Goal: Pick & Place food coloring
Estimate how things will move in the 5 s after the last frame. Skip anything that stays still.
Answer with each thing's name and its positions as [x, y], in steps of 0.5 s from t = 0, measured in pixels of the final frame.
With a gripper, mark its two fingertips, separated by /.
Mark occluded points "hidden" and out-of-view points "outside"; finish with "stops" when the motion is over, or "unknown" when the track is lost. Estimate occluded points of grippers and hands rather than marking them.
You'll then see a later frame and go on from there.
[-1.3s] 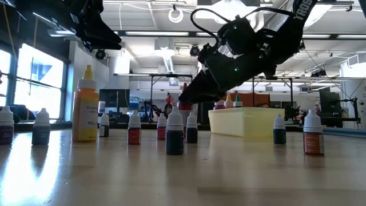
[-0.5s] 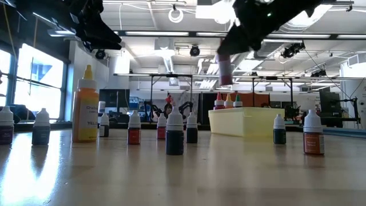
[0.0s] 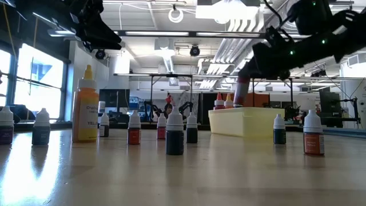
red squeeze bottle: [242, 86] [241, 96] [240, 105] [238, 113] stops
yellow squeeze bottle: [86, 106] [86, 106] [86, 106] [86, 106] [86, 106] [86, 106] [86, 106] [86, 106] [92, 105] [110, 97] [159, 60]
robot's left gripper: [121, 47]/[122, 41] [122, 47]/[122, 40] [122, 47]/[122, 40] [121, 47]/[122, 41] [121, 42]/[118, 33] [97, 46]/[83, 33] [110, 68]/[96, 63] [102, 81]/[89, 76] [104, 92]/[92, 90] [114, 84]/[108, 82] [163, 34]/[163, 31]
robot's right gripper: [238, 75]/[242, 76] [236, 101]/[241, 101] [233, 102]/[239, 102] [232, 67]/[239, 68] [211, 11]/[212, 17] [197, 22]/[200, 25] [197, 22]/[200, 25] [197, 22]/[200, 26] [197, 23]/[200, 26] [197, 23]/[200, 26] [199, 21]/[204, 24]

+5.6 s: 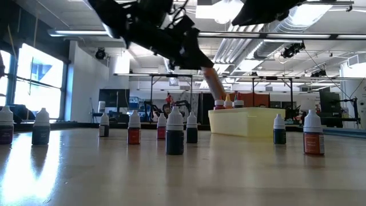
yellow squeeze bottle: [213, 82] [225, 104] [225, 109] [231, 113] stops
robot's left gripper: [211, 69]/[214, 67] [223, 93]/[227, 94] [221, 97]/[227, 97] [221, 82]/[228, 84] [168, 52]/[170, 51] [114, 43]/[114, 43] [114, 75]/[114, 74] [120, 78]/[119, 76] stops
robot's right gripper: [233, 24]/[239, 24] [237, 24]/[243, 25] [237, 25]/[243, 25] [237, 25]/[243, 25] [233, 31]/[236, 33] [221, 44]/[221, 47] [258, 33]/[253, 41] [309, 88]/[304, 90] [314, 114]/[310, 115] [311, 119]/[307, 120] [315, 128]/[312, 127]

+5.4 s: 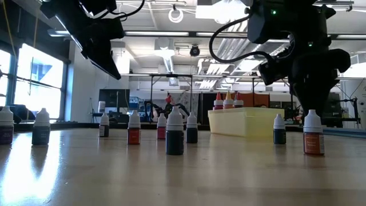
small dark dropper bottle: hidden [320, 128] [267, 80] hidden hidden hidden hidden hidden hidden hidden hidden
robot's right gripper: [316, 128]/[314, 127] [317, 125]/[316, 125] [267, 78]/[267, 78] [249, 100]/[250, 100] [255, 115]/[256, 115] [254, 123]/[255, 123] [255, 123]/[257, 121] [260, 87]/[261, 86] [267, 86]/[266, 88] [279, 110]/[276, 111] [280, 121]/[275, 121]

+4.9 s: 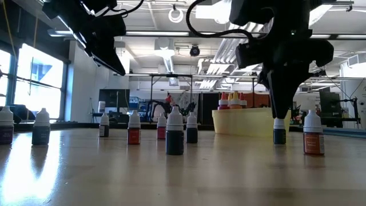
small dark teal dropper bottle: [280, 129] [280, 129] [278, 127] [263, 109] [245, 81] hidden hidden hidden hidden hidden hidden
robot's left gripper: [124, 74]/[124, 73] [124, 74]/[124, 73] [124, 74]/[124, 73] [124, 74]/[124, 73] [124, 74]/[124, 73] [124, 74]/[124, 73] [124, 74]/[124, 73] [124, 74]/[124, 73] [135, 72]/[134, 69] [162, 92]/[162, 92] [166, 107]/[165, 108]
robot's right gripper: [280, 118]/[276, 118] [284, 128]/[279, 128] [279, 127]/[277, 127] [256, 100]/[255, 101] [248, 88]/[248, 88] [251, 111]/[251, 111] [252, 118]/[252, 117] [252, 114]/[252, 112] [231, 72]/[231, 72] [231, 49]/[231, 49] [242, 48]/[242, 49]

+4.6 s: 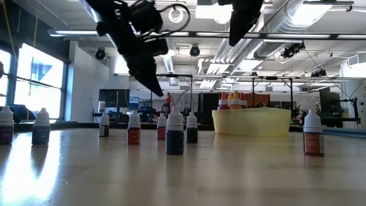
small dark dropper bottle: hidden hidden hidden hidden hidden hidden [205, 82] [228, 78] [247, 84] [246, 102] [244, 107]
robot's left gripper: [161, 97]/[161, 97] [168, 109]/[167, 110] [171, 117]/[169, 119] [171, 123]/[170, 124] [171, 123]/[170, 124] [170, 122]/[170, 123] [200, 88]/[200, 88] [234, 83]/[235, 82] [252, 81]/[253, 80] [247, 101]/[248, 101] [242, 105]/[243, 105]
robot's right gripper: [231, 45]/[232, 46] [249, 49]/[249, 49] [257, 39]/[258, 40] [265, 56]/[267, 57] [256, 58]/[258, 61] [261, 67]/[263, 70] [281, 64]/[284, 68] [285, 66]/[292, 67] [291, 76]/[298, 75] [288, 76]/[295, 76] [286, 75]/[293, 76]

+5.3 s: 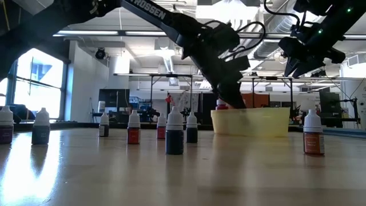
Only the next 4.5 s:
red squeeze bottle: hidden hidden [242, 113] [242, 113] [242, 113] [238, 113] [228, 113] stops
yellow squeeze bottle: [233, 113] [233, 113] [233, 113] [233, 113] [233, 113] [227, 113] [215, 114] stops
yellow plastic tub: [250, 122] [250, 122] [250, 122] [250, 122] [250, 122] [245, 122] [229, 122] [223, 123] stops
pink squeeze bottle: [222, 113] [222, 113] [222, 113] [222, 113] [222, 113] [218, 113] [210, 113] stops
orange squeeze bottle: [230, 113] [230, 113] [230, 113] [230, 113] [230, 113] [228, 113] [221, 113] stops
robot's left gripper: [243, 113]/[244, 113] [243, 116]/[244, 116] [242, 110]/[244, 111] [216, 61]/[216, 59] [165, 19]/[165, 14] [129, 31]/[128, 27] [109, 72]/[107, 69] [104, 100]/[101, 97] [105, 120]/[102, 119] [103, 129]/[100, 129]
robot's right gripper: [286, 75]/[293, 76] [286, 75]/[293, 76] [286, 75]/[293, 76] [283, 82]/[290, 84] [275, 109]/[282, 109] [261, 124]/[268, 125] [245, 124]/[252, 126] [251, 89]/[256, 92] [251, 71]/[256, 75] [251, 71]/[255, 74]

